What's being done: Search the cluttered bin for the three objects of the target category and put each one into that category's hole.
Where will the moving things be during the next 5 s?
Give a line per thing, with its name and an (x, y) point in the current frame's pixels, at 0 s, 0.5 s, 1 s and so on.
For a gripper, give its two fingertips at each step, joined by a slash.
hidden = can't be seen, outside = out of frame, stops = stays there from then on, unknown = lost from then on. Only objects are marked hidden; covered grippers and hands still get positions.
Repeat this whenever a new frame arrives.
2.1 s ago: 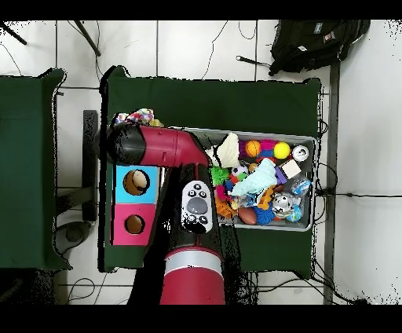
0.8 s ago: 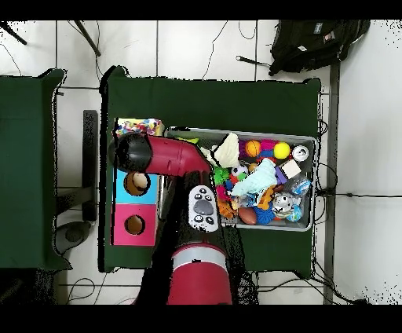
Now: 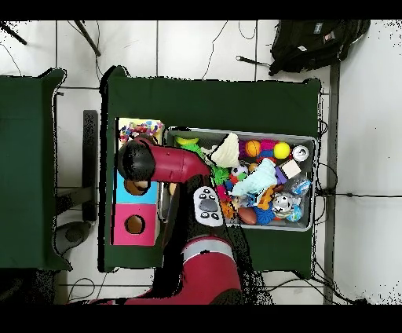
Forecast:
gripper: (148, 138)/(148, 138) (149, 137)/(149, 137) (148, 138)/(148, 138) (147, 143)/(147, 143) (153, 148)/(153, 148) (155, 142)/(155, 142) (129, 131)/(129, 131) (120, 107)/(120, 107) (143, 98)/(143, 98) (157, 100)/(157, 100) (158, 101)/(158, 101)

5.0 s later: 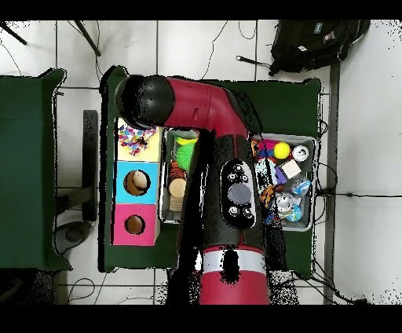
gripper: (158, 101)/(158, 101) (156, 100)/(156, 100) (156, 93)/(156, 93) (161, 97)/(161, 97) (165, 105)/(165, 105) (166, 109)/(166, 109) (165, 114)/(165, 114) (160, 118)/(160, 118) (159, 119)/(159, 119) (151, 119)/(151, 119) (147, 120)/(147, 120)

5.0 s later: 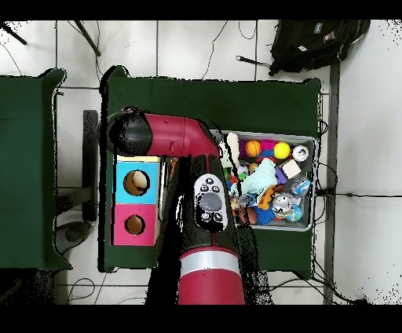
gripper: (147, 120)/(147, 120) (148, 124)/(148, 124) (156, 124)/(156, 124) (165, 121)/(165, 121) (167, 122)/(167, 122) (167, 122)/(167, 122) (166, 123)/(166, 123) (162, 127)/(162, 127) (163, 128)/(163, 128) (163, 132)/(163, 132) (162, 135)/(162, 135)

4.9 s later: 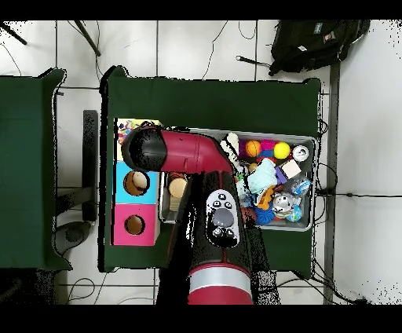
gripper: (162, 134)/(162, 134) (161, 137)/(161, 137) (161, 137)/(161, 137) (155, 140)/(155, 140) (139, 142)/(139, 142) (141, 139)/(141, 139) (150, 135)/(150, 135) (150, 136)/(150, 136) stops

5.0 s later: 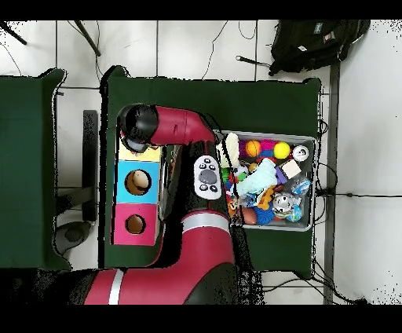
gripper: (149, 138)/(149, 138) (149, 138)/(149, 138) (148, 134)/(148, 134) (157, 124)/(157, 124) (163, 114)/(163, 114) (158, 112)/(158, 112) (145, 111)/(145, 111) (138, 108)/(148, 114) (141, 108)/(154, 116) (142, 108)/(154, 116) (138, 109)/(151, 118)

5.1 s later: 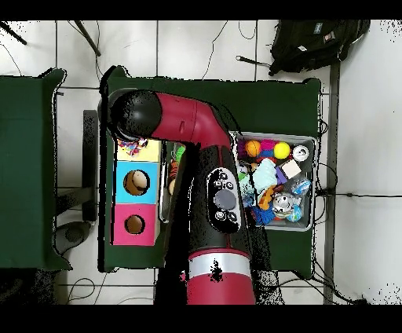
gripper: (136, 111)/(149, 119) (132, 120)/(145, 128) (129, 123)/(141, 131) (128, 127)/(140, 135) (128, 126)/(139, 134) (134, 128)/(134, 128) (137, 130)/(137, 130) (137, 130)/(137, 130) (138, 130)/(138, 130) (141, 133)/(141, 133) (155, 141)/(155, 141)

